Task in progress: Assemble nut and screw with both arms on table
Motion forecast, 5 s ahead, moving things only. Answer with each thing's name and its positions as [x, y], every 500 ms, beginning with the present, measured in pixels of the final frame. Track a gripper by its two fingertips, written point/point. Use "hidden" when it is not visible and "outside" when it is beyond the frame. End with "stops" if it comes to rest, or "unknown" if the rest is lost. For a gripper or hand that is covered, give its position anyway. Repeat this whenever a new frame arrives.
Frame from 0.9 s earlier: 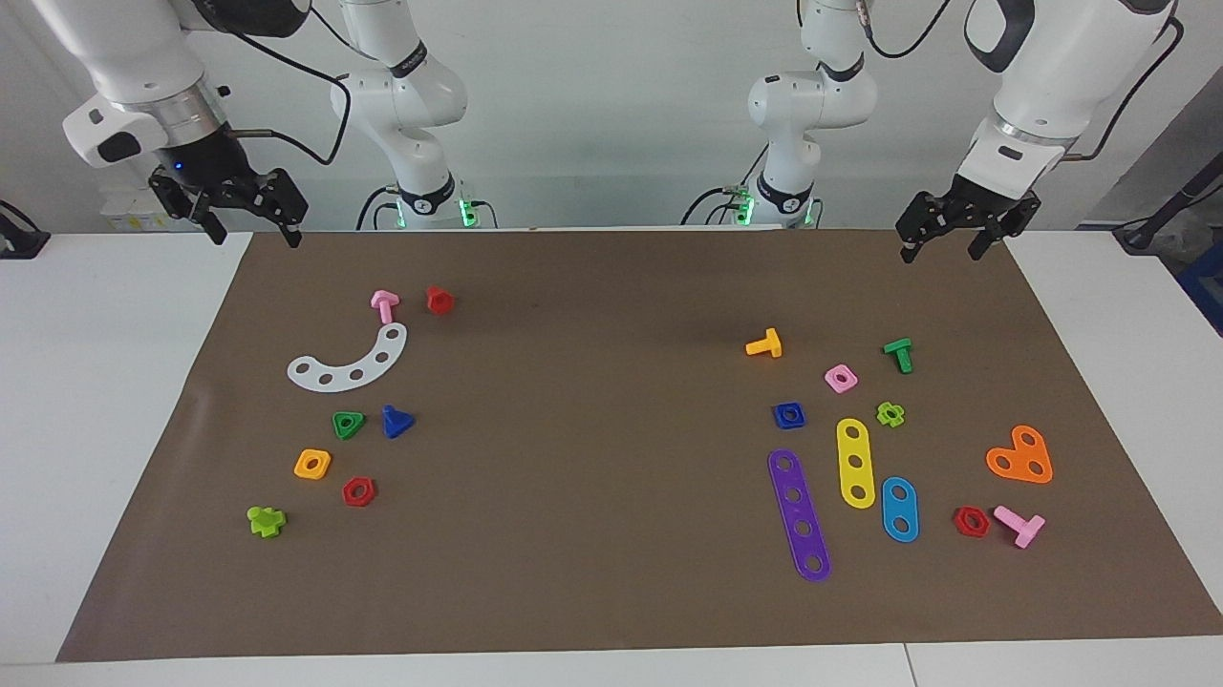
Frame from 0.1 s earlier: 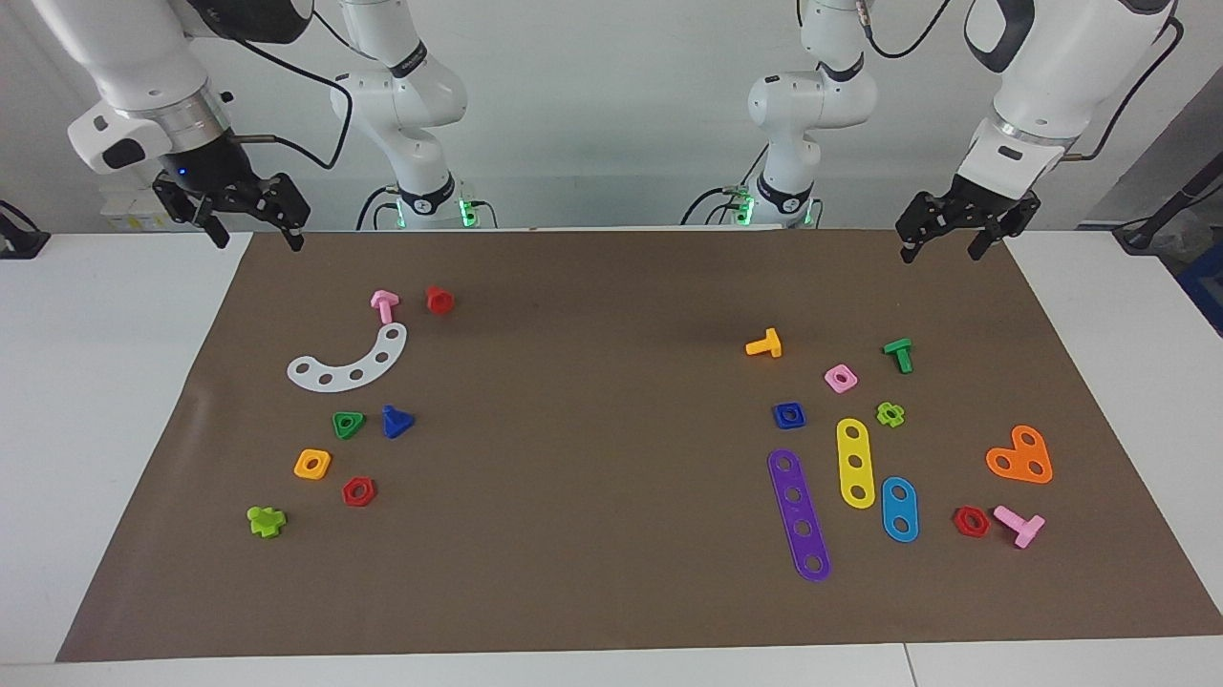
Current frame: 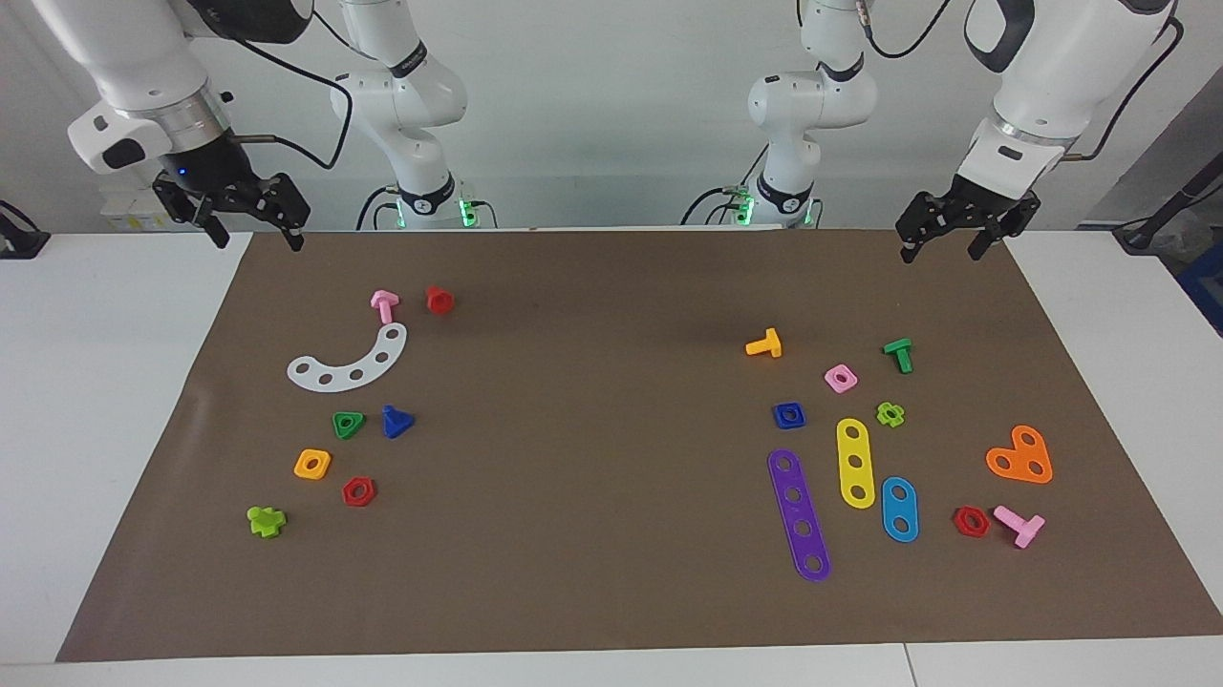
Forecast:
blue triangular-head screw: [397, 422] [397, 422] [397, 422] [397, 422] [397, 422] [399, 425] [469, 415] [574, 406] [632, 422] [645, 431] [646, 431]
robot's left gripper: [911, 257]/[974, 253] [911, 257]/[974, 253] [903, 273]/[965, 269] [856, 328]/[909, 322] [813, 387]/[860, 379] [792, 409]/[836, 402] [772, 422]/[811, 417] [774, 422]/[810, 417] [778, 420]/[807, 415] [780, 420]/[804, 416] [766, 418]/[791, 414]
robot's right gripper: [228, 255]/[298, 258] [286, 316]/[352, 311] [340, 407]/[398, 393] [368, 424]/[403, 415] [377, 421]/[399, 414] [388, 420]/[399, 417] [455, 412]/[467, 409] [574, 398]/[585, 396] [632, 423]/[643, 422] [631, 425]/[655, 422] [595, 412]/[652, 408]

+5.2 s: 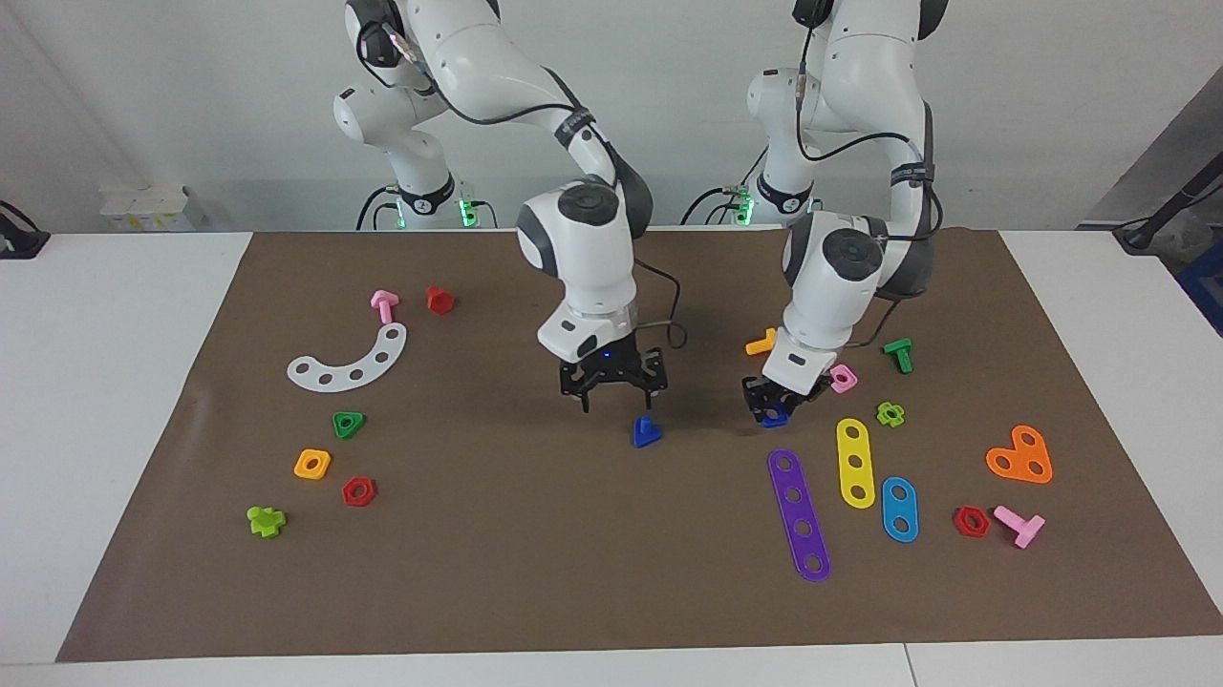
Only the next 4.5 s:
blue square nut: [772, 414] [666, 418] [652, 417] stops
robot's left gripper: [734, 417]/[759, 412] [655, 424]/[680, 420] [641, 423]/[667, 419] [634, 420]/[659, 415] [635, 421]/[659, 416] [631, 421]/[663, 415] [632, 409]/[683, 398] [738, 383]/[795, 370] [862, 339]/[922, 341] [926, 298]/[989, 302]
robot's right gripper: [541, 398]/[602, 398] [358, 348]/[424, 351] [248, 257]/[315, 262] [234, 234]/[303, 233] [225, 233]/[296, 231] [224, 233]/[295, 231] [226, 235]/[296, 236] [242, 236]/[311, 239] stops

